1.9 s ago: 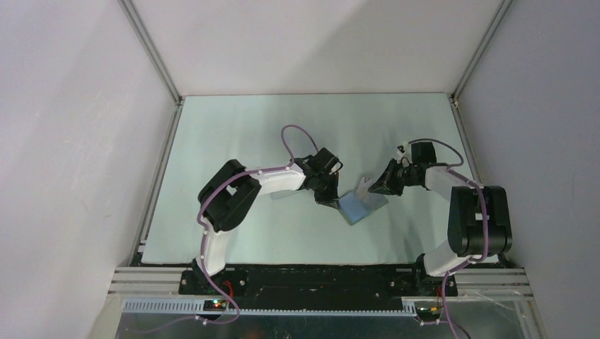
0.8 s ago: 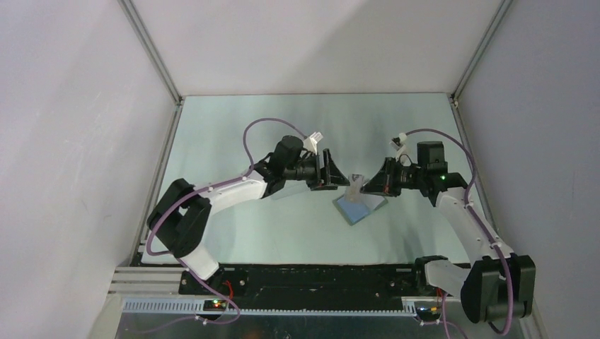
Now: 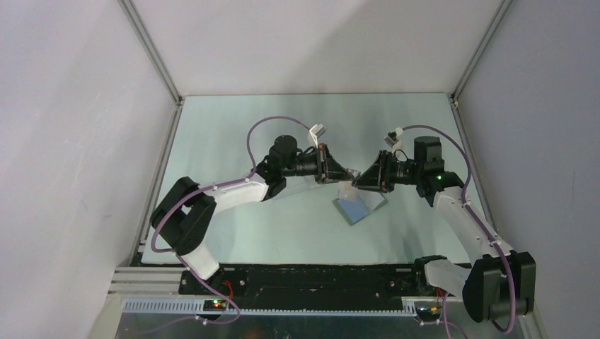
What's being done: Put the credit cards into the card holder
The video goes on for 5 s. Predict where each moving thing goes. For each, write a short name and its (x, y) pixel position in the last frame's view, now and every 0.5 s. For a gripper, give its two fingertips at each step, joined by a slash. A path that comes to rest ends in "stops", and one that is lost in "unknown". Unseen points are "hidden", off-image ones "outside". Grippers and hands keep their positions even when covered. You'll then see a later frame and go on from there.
green card holder with blue sleeves: (361, 202) (361, 202) (361, 202) (361, 202) (361, 202) (360, 207) (358, 212) stops
white credit card: (349, 185) (351, 183) (361, 190) (368, 195) (368, 193) (366, 199) (364, 209) (362, 208) (361, 213) (359, 214) (356, 214)
robot's left gripper: (354, 177)/(354, 177) (353, 175)/(354, 173) (328, 208)/(334, 202) (332, 218)/(335, 217) (336, 216)/(338, 214) (336, 214)/(337, 213) (332, 211)/(332, 211) stops
robot's right gripper: (353, 183)/(355, 185) (351, 180)/(351, 180) (369, 190)/(369, 190) (372, 198)/(372, 198) (377, 185)/(377, 185) (370, 196)/(370, 196) (365, 211)/(365, 211) (365, 206)/(365, 206) (364, 212)/(364, 212) (362, 214)/(362, 214) (359, 212)/(359, 212)

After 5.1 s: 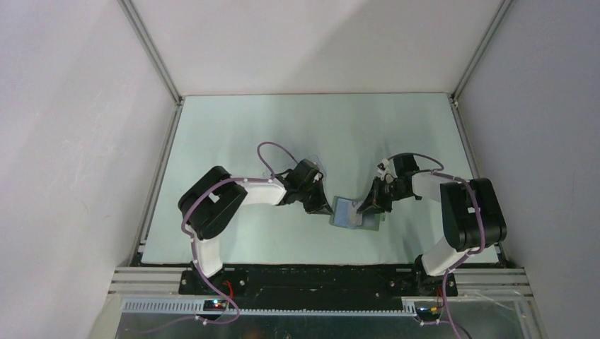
white credit card: (355, 214) (355, 217) (348, 215) (341, 216) stops
robot's left gripper: (332, 213)/(332, 213) (333, 214)/(333, 214) (331, 216)/(331, 216) (327, 217)/(327, 217) (318, 215)/(326, 212) (327, 215)/(337, 212) (331, 215)/(335, 214) (335, 214)/(340, 213) (343, 210)/(348, 208) (327, 213)/(335, 210) (328, 213)/(334, 211)
robot's right gripper: (358, 212)/(358, 212) (356, 215)/(363, 218) (345, 210)/(355, 214) (337, 211)/(347, 216) (343, 211)/(356, 215) (349, 219)/(349, 219) (349, 221)/(349, 221) (351, 219)/(352, 219) (353, 214)/(355, 215) (348, 219)/(348, 219) (348, 220)/(348, 220)

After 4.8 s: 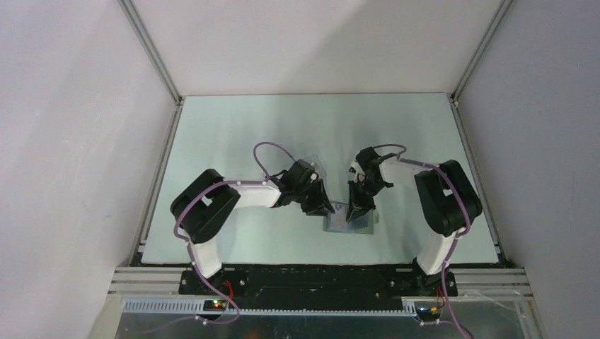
green card holder with blue sleeves: (349, 218) (349, 218) (349, 218) (349, 218) (348, 219) (358, 222) (365, 224) stops
white credit card: (338, 217) (338, 217) (338, 217) (338, 217) (343, 217) (355, 220) hidden hidden hidden hidden hidden
robot's left gripper: (328, 214)/(334, 211) (327, 211)/(336, 208) (330, 210)/(336, 209) (331, 213)/(334, 213) (342, 211)/(345, 211) (350, 216)/(355, 215) (363, 220)/(373, 218) (377, 225)/(387, 224) (361, 214)/(375, 211) (303, 180)/(313, 173) (297, 176)/(304, 172)
robot's right gripper: (348, 220)/(348, 220) (348, 220)/(348, 220) (347, 220)/(347, 220) (347, 220)/(347, 220) (348, 220)/(348, 220) (366, 199)/(369, 200) (371, 196)/(374, 197) (385, 187)/(387, 188) (376, 194)/(378, 195) (349, 189)/(351, 190) (319, 159)/(323, 161)

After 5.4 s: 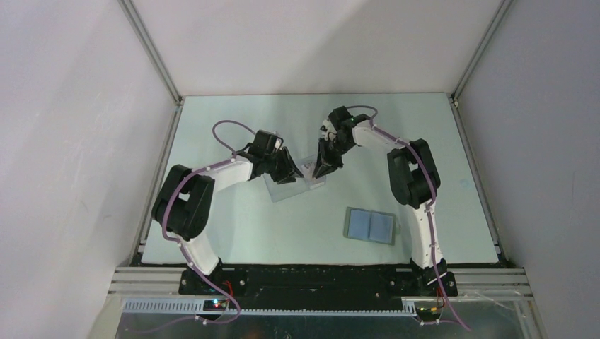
robot's left gripper: (296, 179)/(302, 176) (297, 181)/(301, 178) (305, 180)/(309, 178) (309, 182)/(309, 181) (309, 182)/(309, 182) (310, 178)/(312, 177) (314, 175)/(318, 173) (302, 182)/(309, 180) (305, 183)/(308, 182) stops
robot's right gripper: (315, 176)/(316, 177) (314, 174)/(318, 175) (328, 169)/(332, 170) (325, 180)/(326, 180) stops

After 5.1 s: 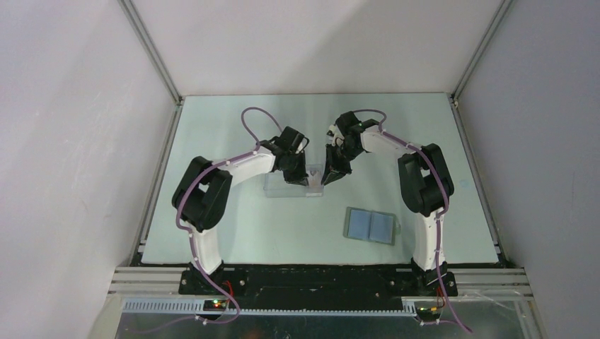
robot's left gripper: (307, 184)/(307, 184) (308, 183)/(308, 183) (312, 178)/(312, 178) (316, 175)/(321, 174) (290, 181)/(301, 178) (287, 176)/(299, 172) (290, 179)/(301, 174) (293, 184)/(302, 179) (297, 182)/(302, 179) (300, 183)/(302, 182) (302, 183)/(302, 183)
robot's right gripper: (323, 184)/(323, 184) (323, 184)/(323, 184) (323, 184)/(324, 184) (323, 184)/(324, 184) (323, 184)/(324, 184) (329, 176)/(332, 176) (317, 169)/(317, 169) (318, 177)/(318, 177) (317, 181)/(317, 181) stops

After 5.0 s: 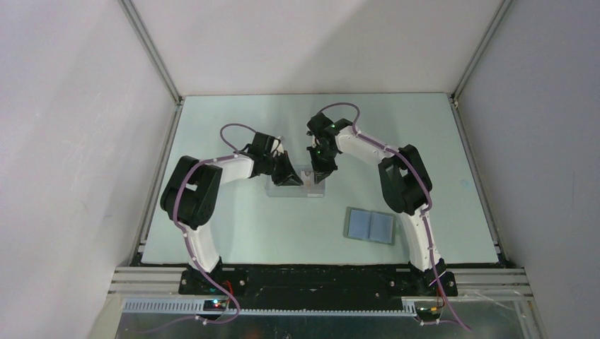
white credit card: (308, 181) (307, 178) (307, 176) (307, 175) (307, 170) (307, 163) (307, 157) (308, 155) (308, 153) (318, 156) (339, 168)
robot's left gripper: (302, 183)/(302, 183) (300, 178)/(300, 178) (299, 175)/(299, 175) (300, 174)/(300, 174) (300, 167)/(300, 167) (301, 162)/(301, 162) (301, 155)/(301, 155) (299, 154)/(299, 154) (301, 154)/(301, 154) (300, 157)/(303, 154) (324, 190)/(331, 187)
robot's right gripper: (317, 182)/(317, 182) (317, 182)/(317, 182) (319, 173)/(320, 173) (320, 166)/(323, 167) (318, 167)/(324, 168) (316, 157)/(322, 162) (314, 159)/(319, 165) (312, 151)/(315, 156) (311, 151)/(312, 155) (312, 156)/(312, 156) (357, 186)/(357, 186)

